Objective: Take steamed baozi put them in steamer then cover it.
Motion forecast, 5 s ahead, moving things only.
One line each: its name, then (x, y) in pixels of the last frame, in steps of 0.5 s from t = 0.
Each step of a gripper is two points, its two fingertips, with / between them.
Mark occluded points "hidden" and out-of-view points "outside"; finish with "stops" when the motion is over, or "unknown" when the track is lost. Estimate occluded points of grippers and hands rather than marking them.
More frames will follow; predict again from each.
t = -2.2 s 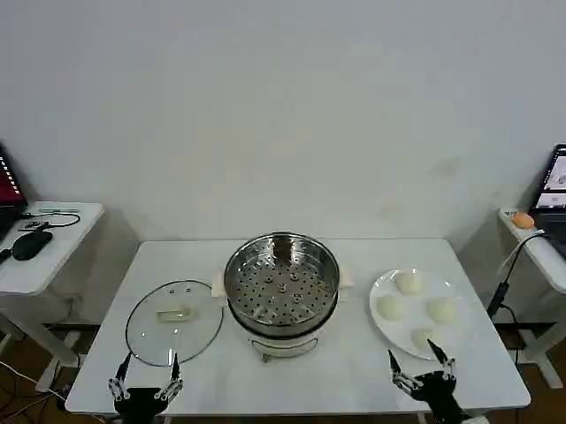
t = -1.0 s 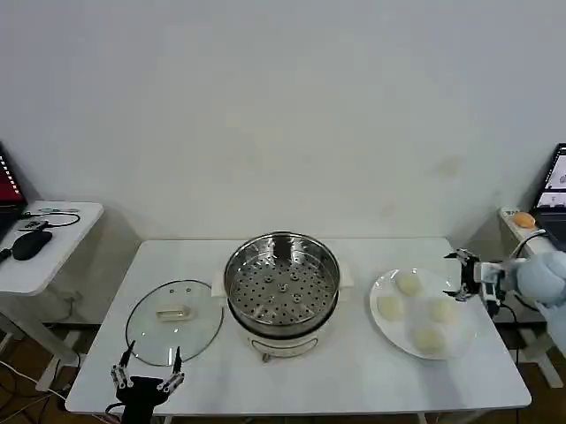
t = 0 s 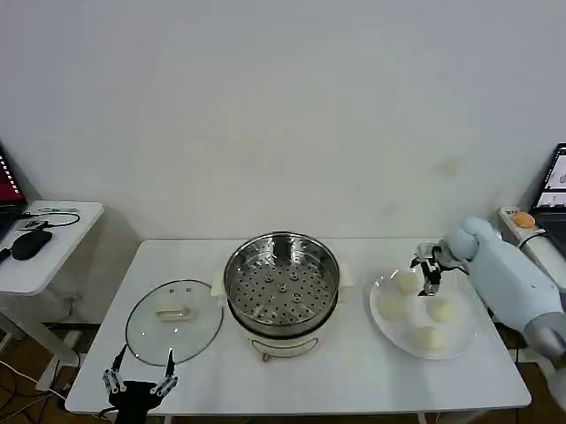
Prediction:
white baozi: (409, 283) (409, 282) (411, 269) (394, 232) (331, 213) (294, 245) (282, 261) (277, 260) stops
robot's left gripper: (133, 341)/(173, 345) (132, 343)/(172, 347) (131, 343)/(171, 347) (130, 343)/(170, 347) (119, 342)/(161, 344) (114, 343)/(156, 345) (112, 343)/(154, 345) (113, 343)/(155, 345) (115, 342)/(158, 344) (129, 331)/(170, 335) (145, 327)/(184, 335)
robot's right gripper: (413, 297)/(407, 274) (410, 294)/(405, 278) (415, 279)/(410, 262) (389, 230)/(382, 212) (316, 229)/(303, 212) (297, 262)/(278, 252) (290, 270)/(271, 266) (286, 263)/(266, 260) (287, 252)/(260, 246) (342, 237)/(318, 219) (400, 290)/(385, 263)

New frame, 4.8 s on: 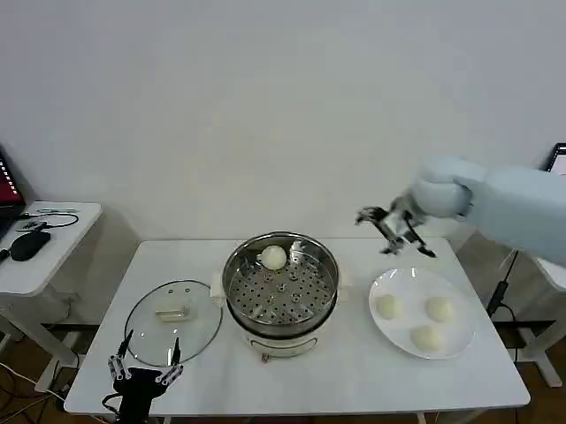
white baozi: (390, 307) (390, 307) (390, 307) (390, 306) (389, 305) (393, 292) (378, 248) (312, 242) (272, 256) (259, 271) (248, 284)
robot's left gripper: (140, 327)/(179, 333) (148, 328)/(186, 335) (144, 333)/(183, 340) (140, 334)/(180, 341) (139, 335)/(178, 342) (138, 334)/(177, 341) (140, 329)/(180, 336) (131, 323)/(171, 329) (127, 317)/(169, 322) stops
robot's right gripper: (389, 268)/(371, 243) (414, 316)/(403, 287) (414, 322)/(405, 295) (393, 319)/(385, 293) (387, 317)/(380, 297) (391, 305)/(386, 287) (373, 250)/(368, 229) (292, 256)/(286, 235) (250, 282)/(245, 262) (243, 298)/(238, 276) (256, 286)/(249, 259)

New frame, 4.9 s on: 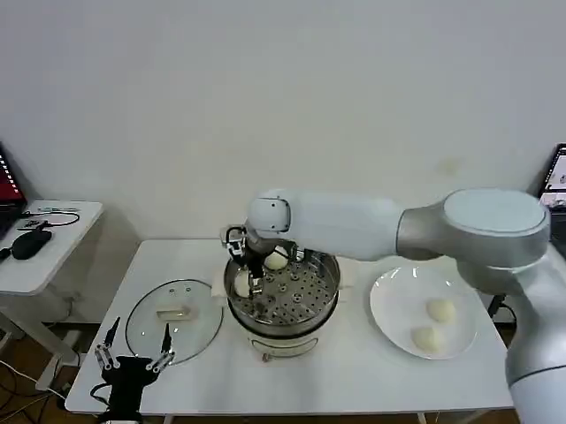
white baozi: (427, 338) (427, 338) (427, 338) (427, 338) (427, 338) (427, 338) (427, 338) (432, 331) (428, 301) (398, 260) (335, 249)
robot's left gripper: (127, 314)/(169, 319) (136, 315)/(178, 321) (145, 324)/(185, 332) (150, 330)/(188, 339) (147, 335)/(185, 344) (146, 335)/(184, 344) (145, 336)/(183, 345) (143, 336)/(182, 345) (140, 335)/(179, 343) (132, 335)/(172, 342) (123, 335)/(164, 341)
robot's right gripper: (249, 293)/(242, 266) (314, 267)/(306, 238) (382, 294)/(374, 264) (425, 330)/(416, 299) (438, 350)/(429, 319) (436, 354)/(428, 325) (431, 352)/(425, 327) (433, 347)/(428, 324) (430, 312)/(426, 290) (398, 263)/(391, 240) (331, 265)/(317, 243)

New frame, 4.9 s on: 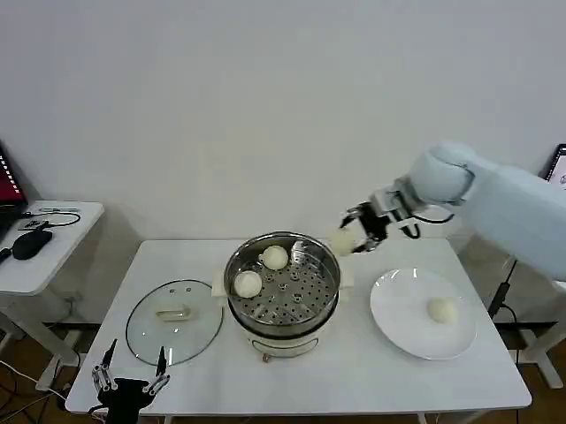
white baozi: (343, 241) (301, 278) (289, 298) (284, 303) stops
white baozi: (441, 309) (441, 309) (441, 309) (441, 309) (441, 309) (441, 309) (441, 309) (441, 309) (441, 309) (441, 309) (439, 294)
robot's right gripper: (341, 258)/(329, 235) (309, 293)/(290, 275) (300, 307)/(278, 294) (297, 315)/(270, 301) (304, 301)/(277, 286) (344, 251)/(324, 229) (408, 260)/(395, 234) (449, 296)/(438, 270) (453, 323)/(442, 297) (447, 326)/(437, 301) (446, 323)/(438, 303)

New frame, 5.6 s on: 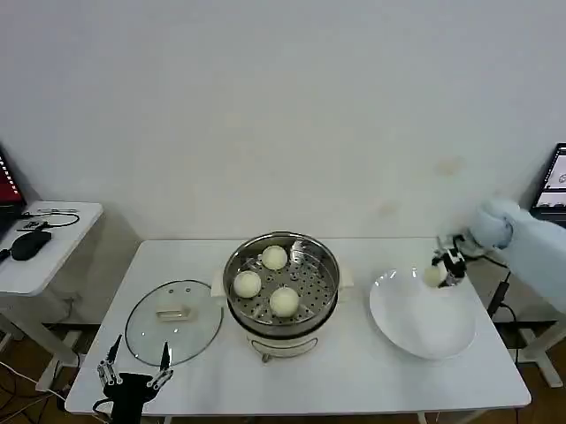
white baozi: (436, 275) (376, 231) (314, 238) (307, 258) (305, 270) stops
robot's left gripper: (129, 332)/(169, 338) (128, 328)/(168, 334) (125, 326)/(166, 331) (124, 325)/(165, 330) (123, 326)/(164, 330) (121, 325)/(162, 330) (122, 322)/(163, 326) (125, 317)/(165, 322) (136, 308)/(173, 318) (151, 306)/(173, 324) (166, 305)/(174, 325)
robot's right gripper: (434, 286)/(427, 266) (373, 244)/(365, 223) (313, 252)/(307, 231) (303, 277)/(297, 256) (307, 285)/(301, 265) (311, 287)/(304, 261) (308, 270)/(303, 242) (301, 232)/(307, 202) (343, 194)/(367, 170) (425, 237)/(460, 227) (458, 286)/(497, 282)

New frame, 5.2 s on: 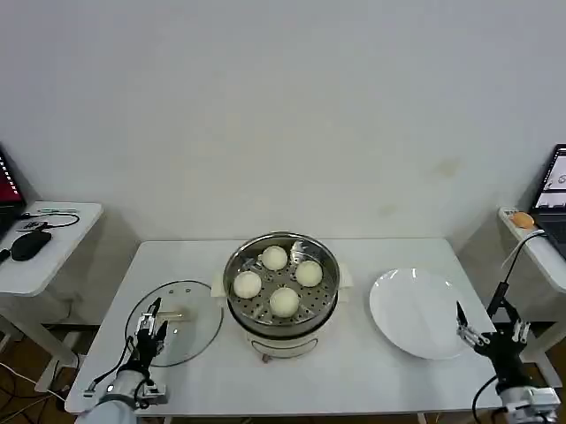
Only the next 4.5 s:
glass lid with cream handle: (174, 322) (174, 322) (174, 322) (160, 313) (142, 301) (133, 282) (161, 267) (206, 264) (246, 267) (269, 272)
robot's left gripper: (166, 301)/(172, 321) (171, 292)/(176, 311) (175, 296)/(175, 296) (175, 296)/(175, 296) (158, 284)/(158, 284) (129, 252)/(129, 252) (171, 236)/(171, 236) (208, 233)/(208, 233) (246, 236)/(246, 236) (274, 241)/(274, 241)
robot's right gripper: (462, 297)/(501, 294) (465, 311)/(505, 308) (465, 317)/(504, 315) (466, 317)/(506, 315) (459, 315)/(498, 312) (445, 318)/(483, 313) (424, 325)/(459, 320) (402, 332)/(435, 325) (391, 333)/(423, 326) (387, 336)/(419, 329)

